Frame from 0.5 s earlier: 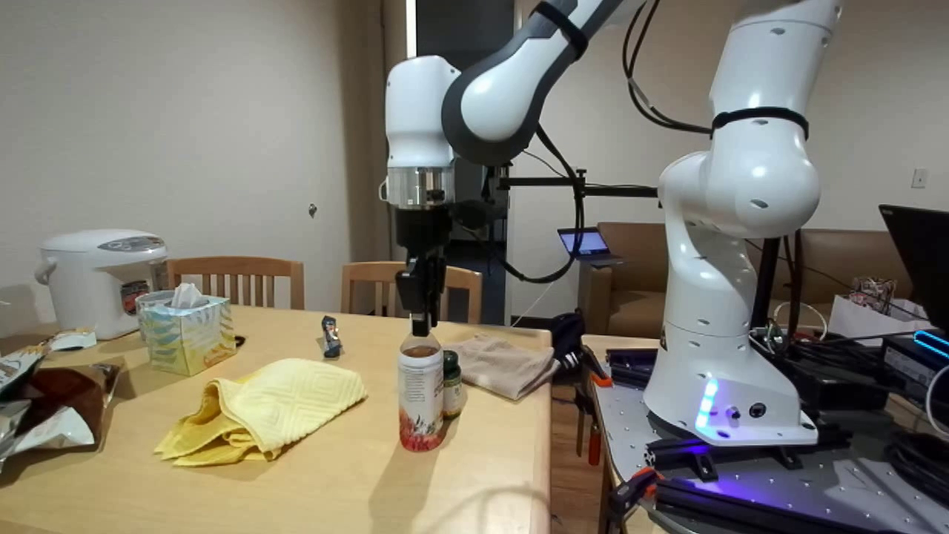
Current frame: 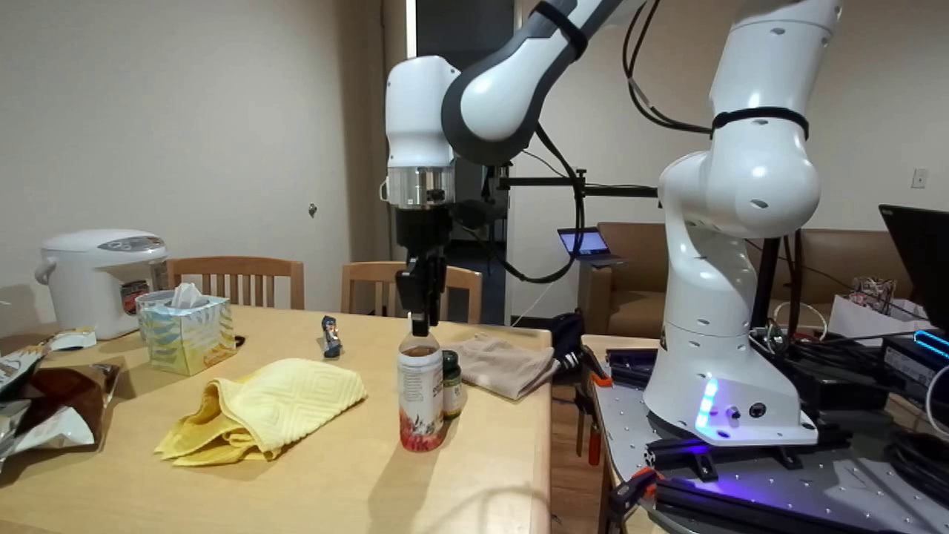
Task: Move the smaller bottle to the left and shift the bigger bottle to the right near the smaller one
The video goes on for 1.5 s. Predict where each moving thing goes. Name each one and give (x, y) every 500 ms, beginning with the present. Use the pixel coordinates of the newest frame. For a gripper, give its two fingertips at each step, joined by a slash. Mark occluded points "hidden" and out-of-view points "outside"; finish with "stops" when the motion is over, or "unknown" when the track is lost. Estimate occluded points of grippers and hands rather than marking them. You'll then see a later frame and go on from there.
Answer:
gripper: (431, 326)/(421, 335) (435, 315)/(415, 333) (425, 288)/(401, 303) (411, 267)/(385, 277)

